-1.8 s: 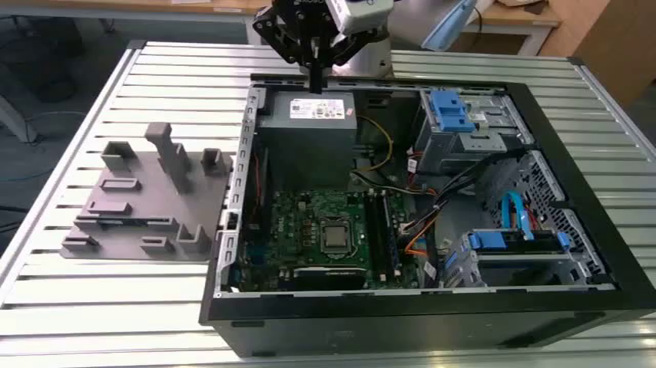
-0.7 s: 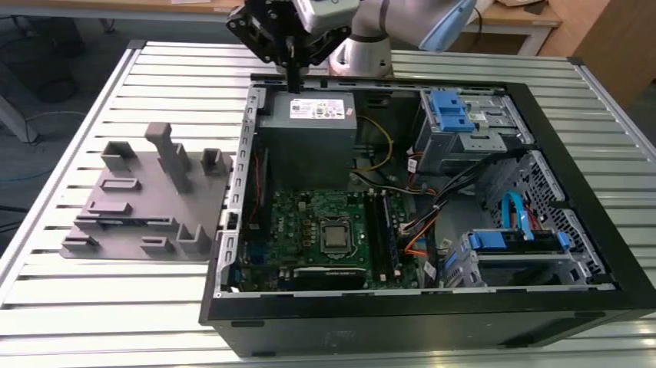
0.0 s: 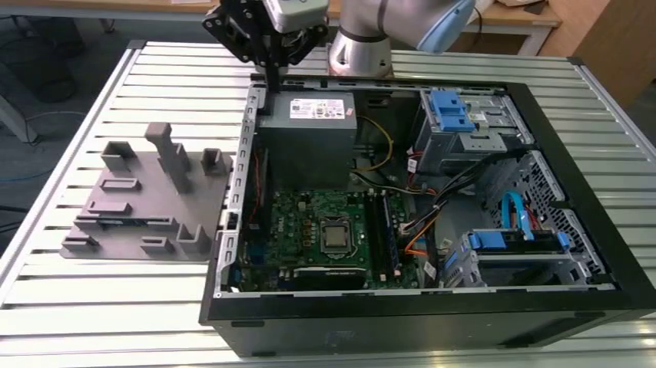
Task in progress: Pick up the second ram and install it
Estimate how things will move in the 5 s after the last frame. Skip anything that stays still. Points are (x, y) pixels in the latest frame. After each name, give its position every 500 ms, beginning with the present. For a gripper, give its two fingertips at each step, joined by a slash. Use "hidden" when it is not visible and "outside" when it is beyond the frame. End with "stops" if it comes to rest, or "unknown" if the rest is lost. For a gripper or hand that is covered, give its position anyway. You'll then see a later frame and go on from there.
gripper: (277, 90)/(277, 90) (262, 90)/(262, 90) (254, 90)/(254, 90) (241, 91)/(240, 91) (230, 92)/(230, 92) (222, 94)/(221, 94) (215, 97)/(214, 97) (208, 101)/(207, 101) (202, 105)/(201, 105) (195, 109)/(195, 109) (189, 113)/(188, 113)

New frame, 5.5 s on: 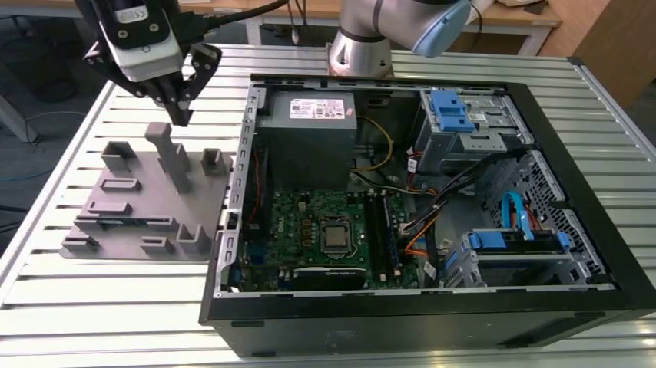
gripper: (185, 122)/(185, 122) (184, 131)/(184, 131) (183, 140)/(183, 140) (177, 146)/(177, 146) (167, 151)/(166, 151) (154, 153)/(153, 153) (145, 155)/(145, 155) (136, 156)/(136, 156) (127, 158)/(127, 158) (119, 159)/(119, 159) (111, 160)/(110, 160)

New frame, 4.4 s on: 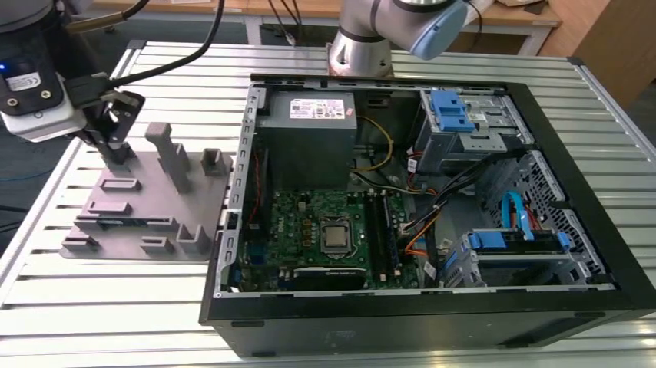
gripper: (121, 159)/(120, 159) (112, 160)/(112, 160) (105, 162)/(104, 162) (101, 166)/(101, 166) (103, 172)/(103, 172) (106, 176)/(105, 176) (108, 180)/(107, 180) (109, 182)/(109, 182) (111, 185)/(111, 185) (113, 188)/(112, 188) (115, 191)/(114, 191)

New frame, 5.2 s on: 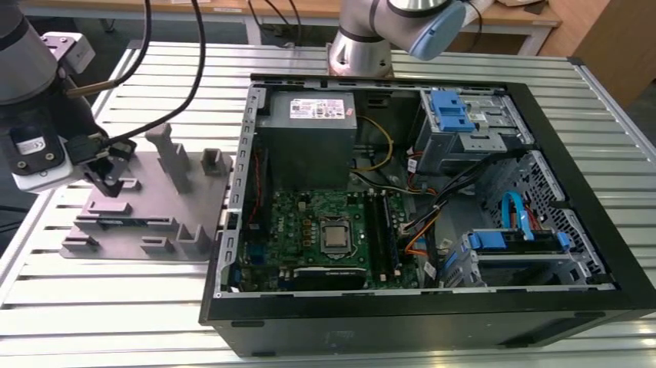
gripper: (116, 192)/(115, 192) (118, 194)/(117, 194) (119, 197)/(119, 197) (121, 199)/(121, 199) (123, 202)/(123, 202) (125, 204)/(124, 204) (126, 206)/(126, 206) (128, 209)/(128, 209) stops

